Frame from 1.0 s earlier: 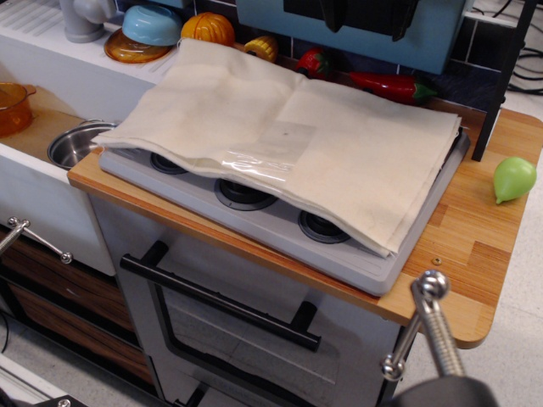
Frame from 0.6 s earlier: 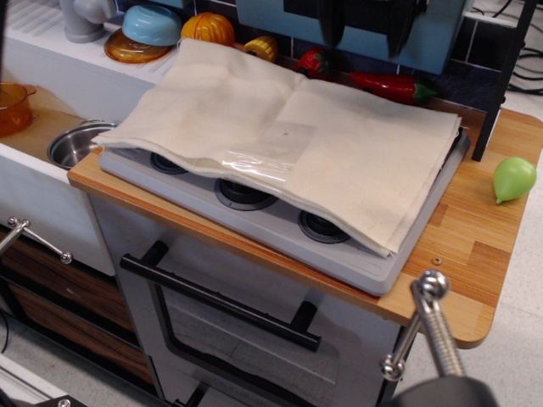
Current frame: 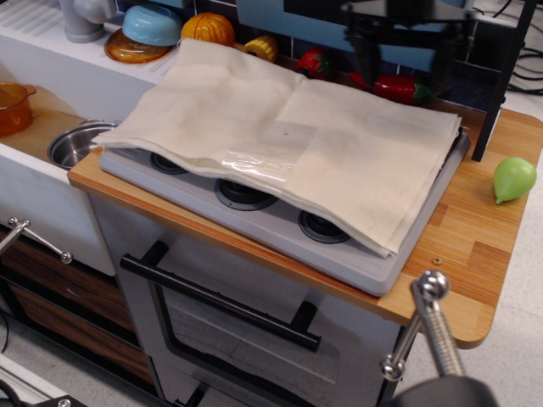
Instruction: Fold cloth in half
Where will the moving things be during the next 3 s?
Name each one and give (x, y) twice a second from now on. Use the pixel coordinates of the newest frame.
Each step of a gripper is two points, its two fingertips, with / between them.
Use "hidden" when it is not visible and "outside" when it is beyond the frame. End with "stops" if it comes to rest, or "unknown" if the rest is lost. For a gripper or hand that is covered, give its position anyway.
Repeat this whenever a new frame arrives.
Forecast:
cream cloth: (287, 138) (287, 138) (287, 138) (285, 137) (282, 135) (267, 122) (212, 85)
black robot gripper: (368, 86)/(438, 98) (394, 118)/(460, 132) (383, 148)/(447, 165) (371, 159)/(415, 172) (372, 158)/(400, 164) (354, 106)/(375, 110) outside

